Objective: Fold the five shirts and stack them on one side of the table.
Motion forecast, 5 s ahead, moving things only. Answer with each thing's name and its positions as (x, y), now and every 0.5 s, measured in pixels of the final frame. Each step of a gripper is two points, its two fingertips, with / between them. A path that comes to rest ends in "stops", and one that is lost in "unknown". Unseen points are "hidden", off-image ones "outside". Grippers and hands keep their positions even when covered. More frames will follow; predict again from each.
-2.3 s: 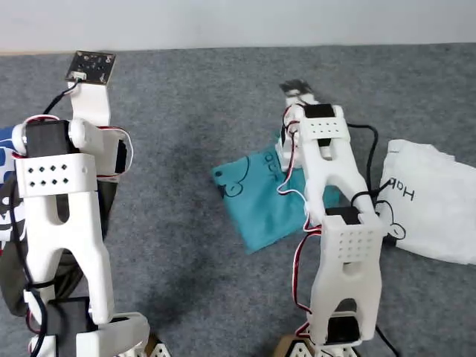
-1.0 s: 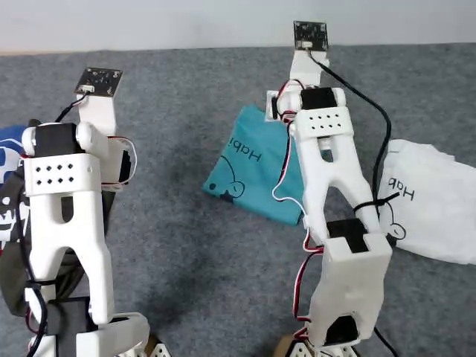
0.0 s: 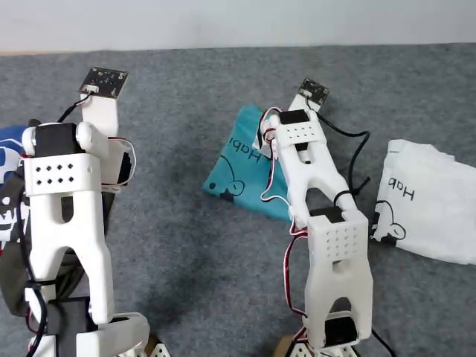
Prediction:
teal folded shirt: (266, 170) (285, 174) (303, 178) (350, 181) (395, 183) (419, 187) (434, 200) (439, 205) stops
left gripper: (119, 176)/(104, 175) (119, 176)/(104, 175) (119, 176)/(104, 175) (129, 178)/(114, 175) (136, 180)/(121, 176) stops
right gripper: (280, 162)/(301, 174) (295, 163)/(311, 171) (310, 165)/(322, 168) (354, 165)/(364, 169) (395, 164)/(406, 168) (427, 172)/(437, 177) (455, 193)/(466, 200) (451, 193)/(466, 201) (412, 181)/(431, 188) (398, 170)/(419, 177) (393, 161)/(414, 167)

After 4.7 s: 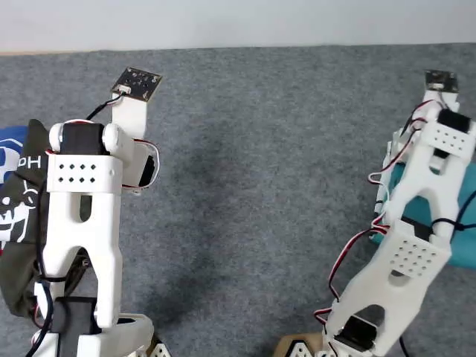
left gripper: (136, 180)/(121, 176) (136, 180)/(121, 176) (135, 180)/(120, 176) (107, 187)/(91, 184) (65, 215)/(43, 212) (65, 248)/(43, 241) (66, 242)/(54, 237) (85, 203)/(72, 199) (136, 179)/(121, 174) (127, 199)/(113, 192) (66, 244)/(46, 234)
right gripper: (397, 164)/(418, 171) (390, 158)/(411, 164) (375, 161)/(396, 164) (358, 171)/(379, 171) (345, 194)/(366, 192) (346, 209)/(367, 207) (346, 218)/(367, 216) (344, 236)/(364, 234) (341, 248)/(362, 246) stops

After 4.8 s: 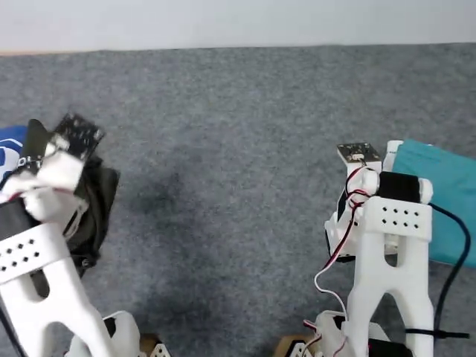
dark olive shirt: (51, 212) (51, 212) (51, 212) (57, 198) (127, 162) (206, 168) (214, 193) (209, 196) stops
left gripper: (64, 228)/(48, 220) (68, 268)/(43, 254) (61, 277)/(48, 268) (55, 225)/(44, 220) (125, 144)/(112, 138) (182, 136)/(170, 128) (133, 198)/(119, 192) (133, 208)/(109, 195) (197, 226)/(181, 200) (234, 223)/(226, 202) (238, 199)/(233, 189)
right gripper: (341, 251)/(361, 249) (341, 251)/(361, 249) (341, 251)/(361, 249) (341, 251)/(361, 249) (341, 251)/(361, 249) (341, 251)/(361, 249) (324, 244)/(345, 238) (317, 250)/(337, 244) (357, 250)/(377, 249) (368, 250)/(389, 250) (369, 250)/(390, 250)

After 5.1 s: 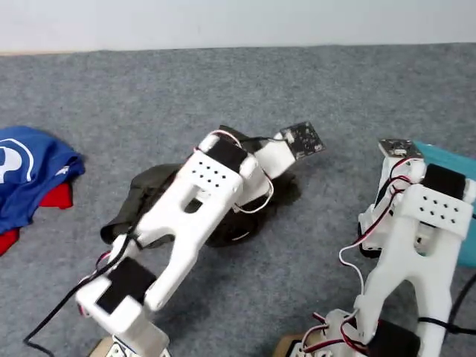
dark olive shirt: (208, 193) (193, 192) (176, 192) (173, 191) (205, 182) (257, 193) (238, 202) stops
left gripper: (238, 193)/(233, 185) (151, 182)/(143, 175) (77, 187)/(65, 181) (82, 170)/(68, 164) (217, 115)/(203, 106) (326, 138)/(298, 112) (190, 196)/(158, 167) (162, 237)/(133, 208) (148, 252)/(120, 224) (144, 251)/(115, 223) (140, 249)/(111, 222)
right gripper: (369, 250)/(390, 250) (353, 245)/(374, 243) (335, 235)/(355, 228) (335, 231)/(354, 223) (370, 236)/(390, 235) (388, 245)/(408, 247) (385, 243)/(405, 245) (345, 233)/(366, 229) (327, 230)/(346, 223) (323, 231)/(341, 224) (318, 233)/(336, 224)

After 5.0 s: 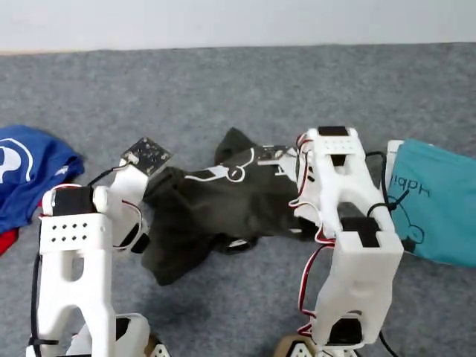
dark olive shirt: (238, 202) (236, 202) (234, 202) (232, 201) (231, 194) (223, 174) (191, 127) (184, 136) (198, 165) (215, 181) (223, 191)
left gripper: (140, 249)/(111, 222) (149, 258)/(125, 234) (157, 266)/(139, 247) (164, 270)/(151, 255) (157, 240)/(148, 231) (119, 152)/(107, 142) (44, 73)/(31, 70) (5, 65)/(0, 65) (41, 78)/(37, 75) (108, 71)/(100, 64) (137, 97)/(124, 85)
right gripper: (318, 233)/(336, 224) (326, 223)/(341, 215) (334, 214)/(345, 206) (342, 205)/(350, 199) (346, 195)/(354, 188) (353, 152)/(363, 143) (372, 84)/(384, 76) (397, 73)/(417, 62) (385, 92)/(405, 82) (346, 107)/(358, 99) (334, 123)/(343, 115)

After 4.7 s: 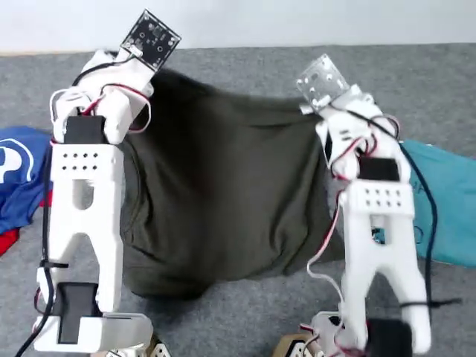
dark olive shirt: (222, 187) (223, 194) (225, 201) (227, 206) (228, 203) (227, 200) stops
left gripper: (135, 68)/(125, 60) (139, 116)/(124, 101) (142, 163)/(123, 143) (149, 200)/(127, 177) (158, 174)/(141, 159) (147, 144)/(133, 133) (147, 164)/(127, 146) (162, 211)/(139, 187) (164, 203)/(139, 180) (164, 206)/(140, 183) (151, 190)/(143, 182)
right gripper: (330, 113)/(339, 106) (337, 129)/(346, 122) (344, 145)/(352, 138) (346, 159)/(354, 152) (334, 161)/(343, 153) (329, 159)/(337, 152) stops

